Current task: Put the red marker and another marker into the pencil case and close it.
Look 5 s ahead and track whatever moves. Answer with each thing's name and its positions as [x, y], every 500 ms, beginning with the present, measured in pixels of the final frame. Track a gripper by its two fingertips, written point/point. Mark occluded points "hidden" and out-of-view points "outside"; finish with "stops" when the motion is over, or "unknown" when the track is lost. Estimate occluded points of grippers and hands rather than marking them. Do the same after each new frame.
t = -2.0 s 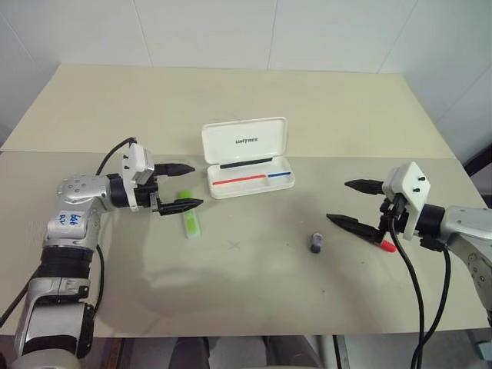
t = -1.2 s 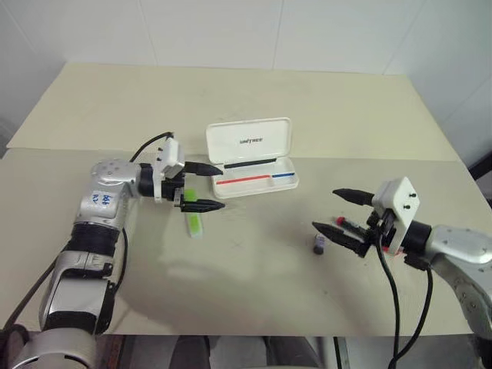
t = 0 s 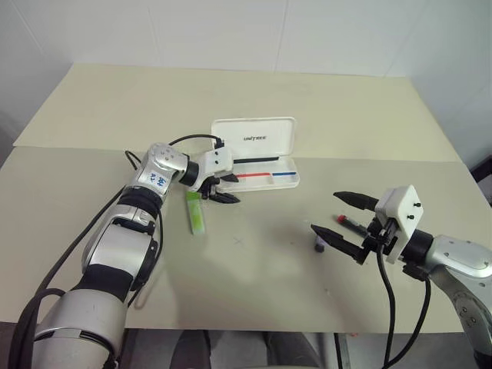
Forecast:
white pencil case: [254, 155] [253, 149] [248, 160] [249, 188] [254, 209] [257, 217] [255, 217] stops
red and black marker: [367, 234] [367, 234] [367, 234] [367, 234] [367, 234] [367, 233] [365, 232] [363, 231] [362, 224] [362, 216] [357, 203]
left gripper: [239, 181]/[241, 201] [238, 181]/[241, 188] [227, 198]/[229, 205] [223, 227]/[225, 234] [231, 246]/[232, 254] [234, 246]/[235, 259] [226, 221]/[229, 248] [218, 195]/[223, 236] [197, 191]/[198, 234] [178, 192]/[176, 237] [160, 190]/[159, 233]
right gripper: [333, 194]/[311, 225] [333, 192]/[313, 225] [344, 199]/[336, 239] [347, 196]/[344, 237] [344, 192]/[340, 231] [345, 192]/[339, 228] [350, 200]/[341, 232] [355, 209]/[343, 235] [354, 209]/[344, 228] [353, 204]/[346, 216] [349, 191]/[344, 201]

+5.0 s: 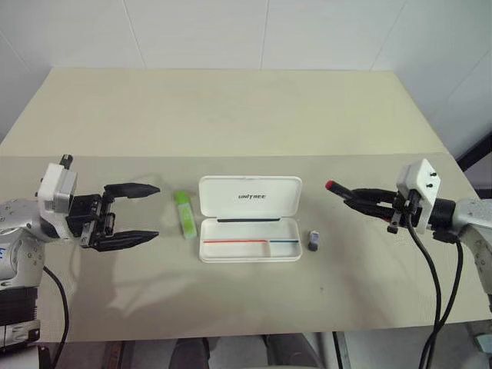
red and black marker: [357, 203] [286, 215] [264, 224] [259, 224] [261, 224] stops
left gripper: [160, 190]/[159, 233] [158, 192]/[160, 233] [160, 199]/[162, 241] [163, 197]/[167, 238] [167, 189]/[179, 223] [167, 184]/[193, 203] [167, 192]/[195, 205] [169, 198]/[194, 207] [165, 201]/[184, 208] [162, 201]/[177, 206] [155, 190]/[170, 193]
right gripper: [349, 191]/[344, 201] [277, 206]/[274, 217] [254, 216]/[253, 232] [249, 204]/[248, 243] [261, 188]/[259, 234] [306, 186]/[302, 231] [320, 189]/[314, 231] [327, 190]/[321, 231] [333, 189]/[326, 229] [337, 188]/[329, 228] [337, 186]/[329, 224]

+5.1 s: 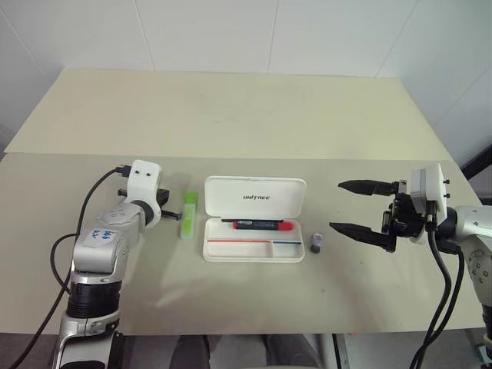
green highlighter: [189, 214] [194, 214] [193, 214] [192, 214] [191, 213] [181, 198] [172, 145] [229, 166] [254, 213] [254, 235] [249, 243]
left gripper: [154, 188]/[169, 191] [156, 183]/[186, 188] [162, 189]/[195, 196] [172, 198]/[203, 207] [180, 202]/[204, 212] [179, 191]/[192, 197] [168, 140]/[182, 149] [226, 159]/[233, 177] [254, 204]/[256, 221] [255, 227]/[256, 243] [252, 231]/[253, 256]
right gripper: [337, 185]/[329, 224] [337, 186]/[327, 224] [338, 188]/[330, 226] [340, 191]/[332, 228] [341, 191]/[333, 228] [341, 190]/[333, 228] [341, 188]/[332, 227] [336, 188]/[327, 228] [332, 202]/[328, 245] [330, 210]/[329, 254] [331, 210]/[328, 252]

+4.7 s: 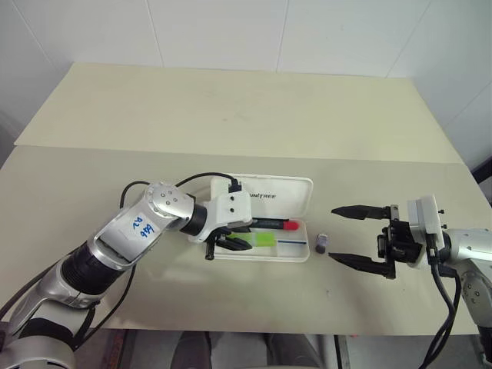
small purple eraser: [321, 244] [321, 244] [321, 244] [321, 244] [319, 246] [315, 247] [314, 235] stops
left gripper: [251, 231]/[252, 248] [252, 230]/[254, 262] [247, 222]/[250, 261] [236, 212]/[239, 250] [228, 207]/[231, 244] stops
right gripper: [331, 211]/[328, 254] [332, 209]/[328, 251] [333, 217]/[327, 253] [332, 218]/[321, 248] [326, 221]/[315, 251] [324, 225]/[312, 254] [322, 231]/[317, 245] [322, 231]/[321, 234] [325, 223]/[319, 237] [323, 220]/[312, 245] [318, 219]/[307, 244]

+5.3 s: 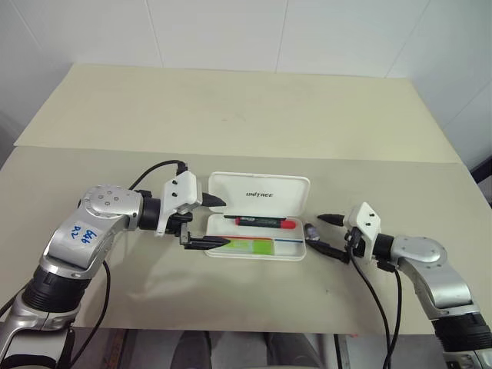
small purple eraser: [311, 232] [313, 227] [315, 221] [334, 198] [303, 226] [290, 244] stops
left gripper: [226, 204]/[231, 241] [228, 204]/[231, 241] [220, 201]/[224, 238] [209, 194]/[211, 238] [193, 195]/[192, 238] [182, 196]/[181, 238] [178, 186]/[179, 226] [179, 164]/[185, 202] [187, 165]/[187, 168] [223, 178]/[222, 183] [234, 187]/[233, 191]
right gripper: [317, 217]/[305, 241] [323, 211]/[310, 234] [321, 219]/[315, 227] [339, 197]/[334, 204] [308, 223]/[305, 233] [294, 233]/[291, 254] [296, 220]/[291, 257] [306, 200]/[301, 241] [316, 193]/[309, 234] [329, 189]/[321, 229] [347, 188]/[341, 231]

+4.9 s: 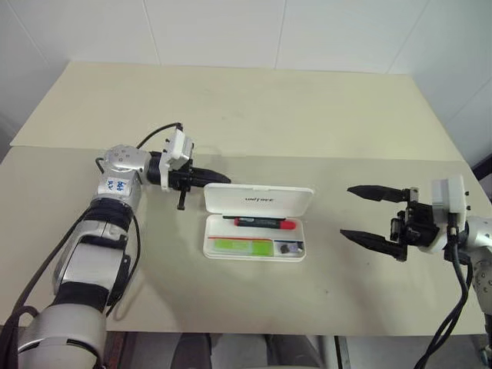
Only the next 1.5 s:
white pencil case: [258, 222] [258, 235] [256, 236] [254, 237]
left gripper: [231, 180]/[230, 184] [245, 218]/[244, 221] [250, 209]/[248, 213] [249, 194]/[249, 198]

